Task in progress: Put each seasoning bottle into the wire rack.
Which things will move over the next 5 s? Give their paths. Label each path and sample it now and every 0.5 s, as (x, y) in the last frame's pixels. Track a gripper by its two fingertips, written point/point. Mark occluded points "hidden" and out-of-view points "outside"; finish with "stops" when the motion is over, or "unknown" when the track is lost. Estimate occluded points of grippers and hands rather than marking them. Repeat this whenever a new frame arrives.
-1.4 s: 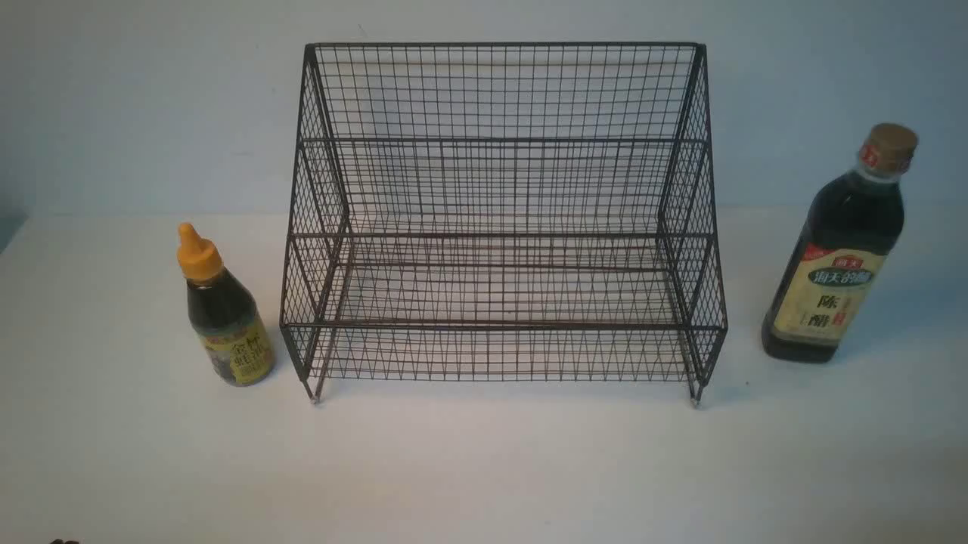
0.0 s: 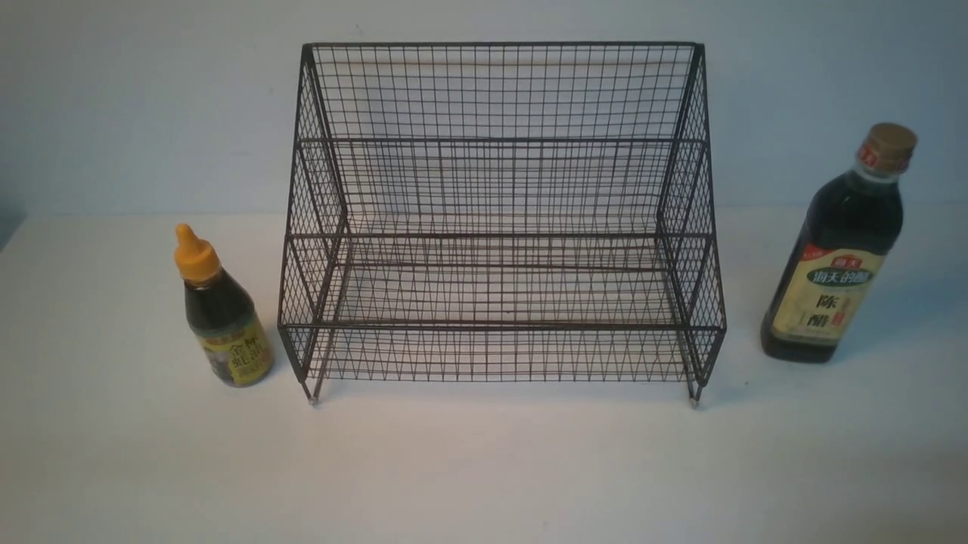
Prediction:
small yellow-capped sauce bottle: (224, 314) (224, 314) (224, 314) (218, 310) (191, 287) (259, 245) (342, 226) (386, 249) (391, 266) (395, 283) (398, 293)
robot's left gripper: outside (42, 303)/(64, 303) (126, 226)/(198, 226) (162, 228)/(226, 225) (167, 220)/(201, 219) (124, 87)/(168, 89) (350, 115)/(385, 121) (379, 170)/(411, 176) (391, 201)/(421, 208) (368, 202)/(424, 214) (229, 129)/(242, 132)

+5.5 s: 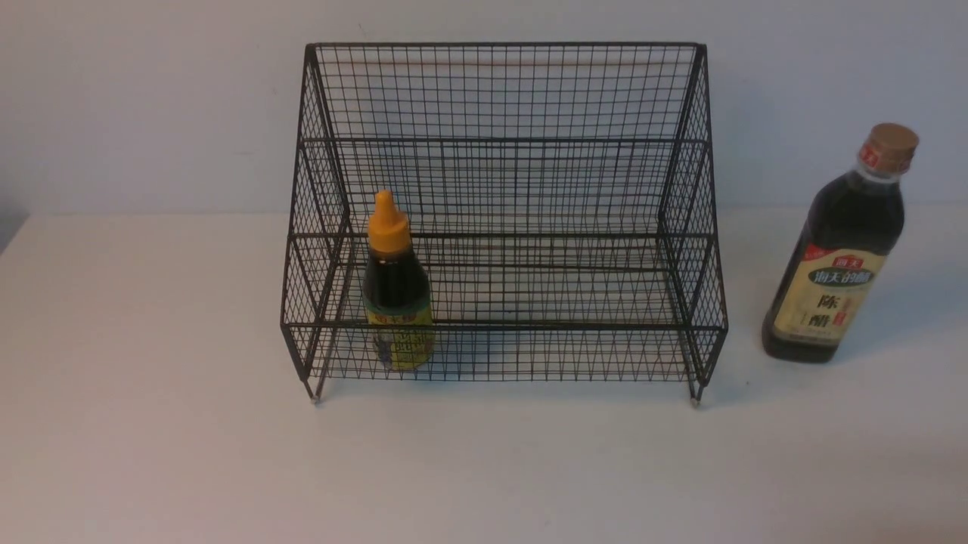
tall dark vinegar bottle: (839, 252) (839, 252) (839, 252) (839, 252) (839, 252) (839, 252) (839, 252) (839, 252) (839, 252) (836, 252) (866, 182)
robot's left gripper: outside outside (64, 541)/(64, 541) outside stops
robot's right gripper: outside outside outside outside outside outside outside outside (858, 105)/(928, 106) (842, 143)/(883, 144) (868, 82)/(915, 78)

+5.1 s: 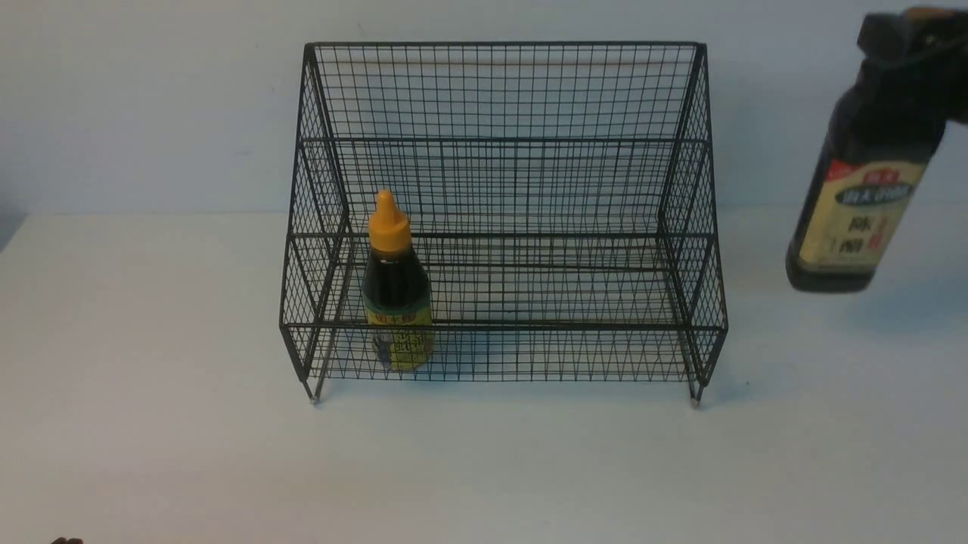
tall dark vinegar bottle: (874, 165) (810, 146) (745, 126) (681, 107) (654, 177) (640, 198) stops
robot's right gripper: (877, 20)/(928, 15) outside outside outside (644, 44)/(683, 43) (627, 74)/(666, 72) outside outside outside outside outside

